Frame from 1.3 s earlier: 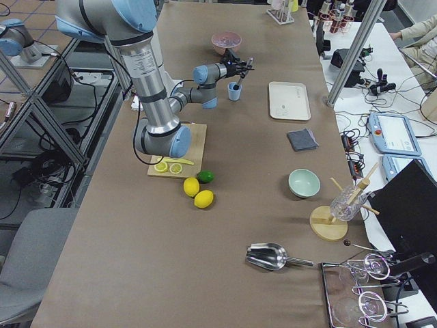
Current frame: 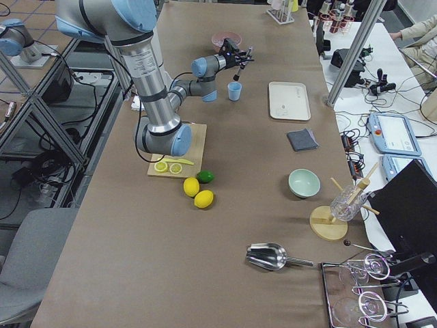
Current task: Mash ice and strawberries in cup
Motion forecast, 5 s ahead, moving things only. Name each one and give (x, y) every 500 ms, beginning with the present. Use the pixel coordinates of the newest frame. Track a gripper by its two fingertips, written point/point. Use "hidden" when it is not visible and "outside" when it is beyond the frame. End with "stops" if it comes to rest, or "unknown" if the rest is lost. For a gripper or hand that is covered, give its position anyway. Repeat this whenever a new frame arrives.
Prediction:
metal muddler with black tip: (243, 64) (243, 67) (244, 70) (244, 73) (244, 72) (247, 76) (255, 88) (263, 100) (268, 115) (267, 138) (258, 157)
robot's right gripper: (249, 54)/(252, 57) (251, 54)/(254, 57) (250, 60)/(253, 63) (249, 64)/(252, 68) (248, 65)/(251, 68) (251, 55)/(254, 58) (259, 43)/(262, 47) (274, 69)/(277, 72) (281, 109)/(284, 113) (280, 137)/(281, 142) (271, 166)/(271, 171)

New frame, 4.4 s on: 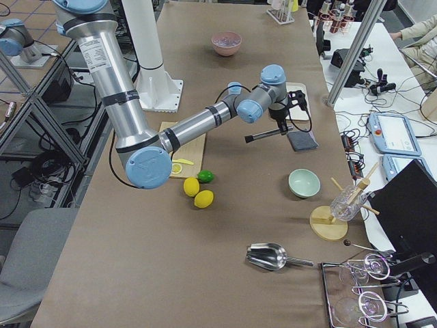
metal muddler with black tip: (268, 134) (260, 153) (251, 172) (250, 174) (249, 176) stops
robot's right gripper: (282, 130)/(284, 135) (272, 162)/(273, 167) (265, 174)/(265, 178) (262, 176)/(262, 180) (261, 178)/(261, 183) (261, 174)/(262, 185) (269, 167)/(271, 182) (269, 171)/(273, 188) (249, 201)/(249, 225) (229, 223)/(224, 248) (228, 225)/(223, 250)

